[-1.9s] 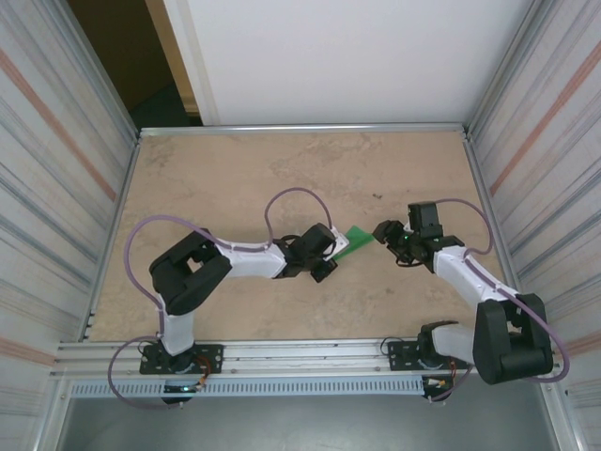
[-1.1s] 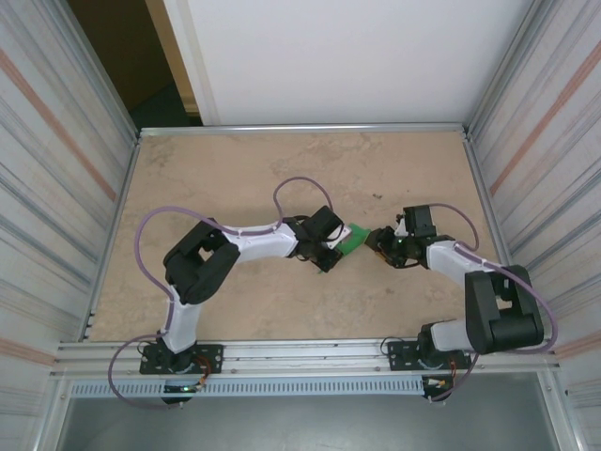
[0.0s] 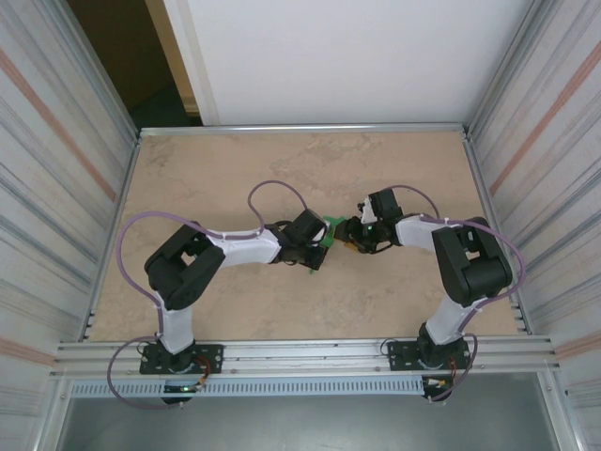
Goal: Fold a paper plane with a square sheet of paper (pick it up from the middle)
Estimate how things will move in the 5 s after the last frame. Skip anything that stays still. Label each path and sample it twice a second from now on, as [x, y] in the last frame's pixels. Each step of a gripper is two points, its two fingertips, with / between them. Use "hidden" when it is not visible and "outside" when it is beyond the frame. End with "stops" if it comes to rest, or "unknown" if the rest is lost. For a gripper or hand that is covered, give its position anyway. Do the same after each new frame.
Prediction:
robot's right gripper: [334, 236]/[344, 242] [352, 220]/[363, 231] [344, 231]/[354, 242] [349, 236]/[350, 238] [350, 236]/[350, 236] [345, 230]/[356, 243] [365, 218]/[381, 235] [368, 227]/[385, 243] [366, 227]/[382, 242] [348, 235]/[354, 239] [328, 236]/[331, 237]

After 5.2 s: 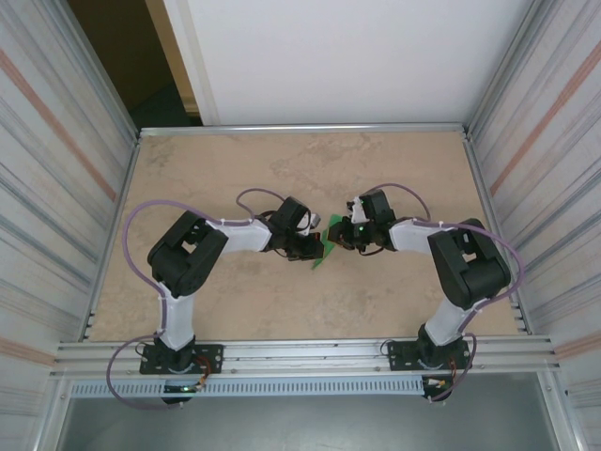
robot's left gripper: [323, 257]/[323, 257] [323, 257]/[324, 257] [323, 257]/[324, 257] [323, 257]/[324, 257] [323, 257]/[324, 256] [321, 256]/[325, 255] [309, 260]/[314, 259] [315, 256]/[318, 255] [316, 259]/[317, 258] stops

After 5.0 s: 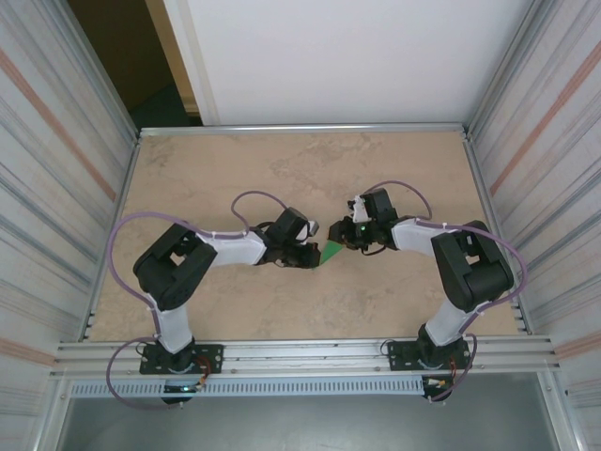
robot's left gripper: [318, 262]/[319, 262] [318, 262]/[319, 263] [318, 263]/[319, 264] [319, 265]/[320, 265] [319, 265]/[320, 265] [310, 257]/[317, 257] [323, 259]/[324, 259] [326, 263]/[326, 263] [326, 266]/[326, 266] [326, 269]/[326, 269] [314, 284]/[314, 284]
robot's right gripper: [327, 236]/[332, 239] [329, 244]/[333, 247] stops

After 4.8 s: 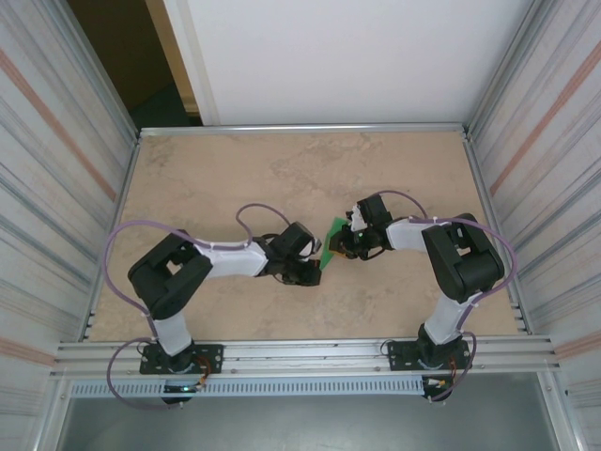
robot's left gripper: [319, 282]/[319, 282] [318, 255]/[318, 255] [324, 259]/[324, 259] [325, 267]/[326, 267] [323, 266]/[324, 266] [325, 261]/[325, 261] [323, 264]/[324, 264] [324, 264]/[324, 264] [323, 264]/[323, 264] [325, 253]/[325, 253] [323, 254]/[323, 254]
robot's right gripper: [329, 249]/[332, 250] [329, 248]/[332, 250] [329, 248]/[332, 250] [329, 248]/[332, 250] [329, 248]/[332, 249] [329, 246]/[332, 247] [340, 231]/[343, 233] [338, 226]/[341, 227] [337, 228]/[340, 229] [328, 235]/[331, 236] [331, 223]/[333, 223]

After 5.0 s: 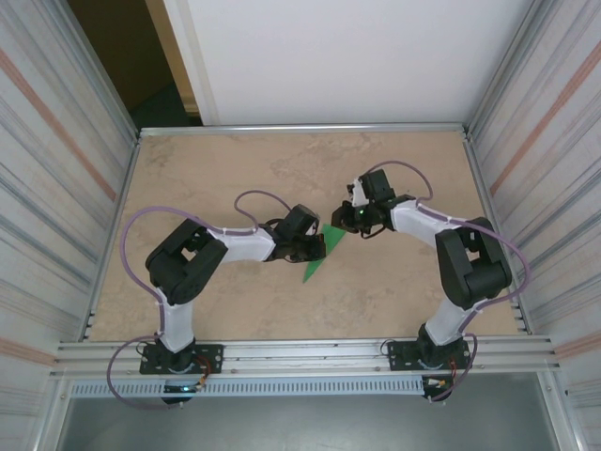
green paper plane: [325, 246] [322, 247] [325, 245] [324, 246] [322, 247] [321, 248] [317, 250] [308, 249] [299, 247] stops
robot's left gripper: [323, 254]/[323, 254] [323, 254]/[323, 254] [323, 254]/[323, 254] [294, 225]/[308, 223] [232, 245]/[259, 238] [231, 250]/[259, 244] [229, 250]/[256, 242] [229, 247]/[249, 231] [252, 255]/[270, 242] [267, 254]/[281, 243] [284, 245]/[288, 242]
robot's right gripper: [331, 223]/[333, 224] [331, 243]/[332, 243] [355, 212]/[356, 213] [345, 210]/[360, 215] [312, 237]/[333, 241] [324, 245]/[337, 248] [329, 242]/[330, 242] [299, 223]/[299, 224] [302, 238]/[303, 239] [308, 239]/[309, 240] [308, 239]/[309, 239]

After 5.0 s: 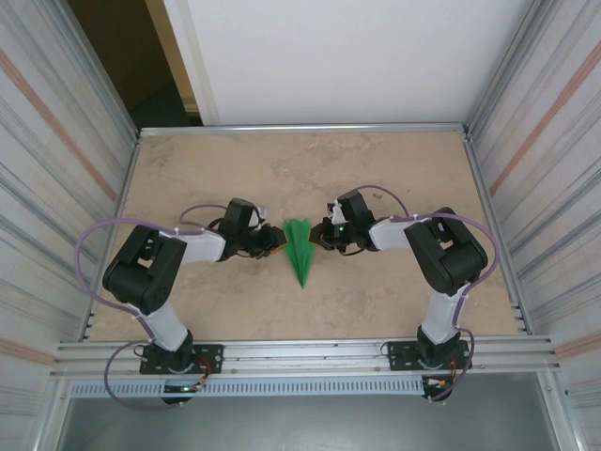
green paper plane: [300, 247] [299, 241] [297, 247] [297, 246] [297, 245] [297, 245] [297, 246] [297, 247] [298, 248] [302, 248] [314, 247]
robot's left gripper: [284, 245]/[288, 242] [281, 237]/[281, 237] [279, 244]/[280, 244] [280, 242]/[281, 242] [281, 243]/[281, 243] [281, 242]/[282, 242] [283, 243]/[283, 243] [283, 243]/[283, 243] [283, 243]/[283, 243] [281, 245]/[284, 243] [255, 240]/[269, 232]
robot's right gripper: [308, 239]/[309, 239] [315, 237]/[315, 237] [315, 238]/[318, 240] [311, 242]/[325, 246] [295, 256]/[309, 257] [293, 259]/[308, 260] [283, 261]/[300, 259] [293, 259]/[302, 257] [295, 260]/[303, 259] [296, 260]/[302, 259] [312, 253]/[312, 253]

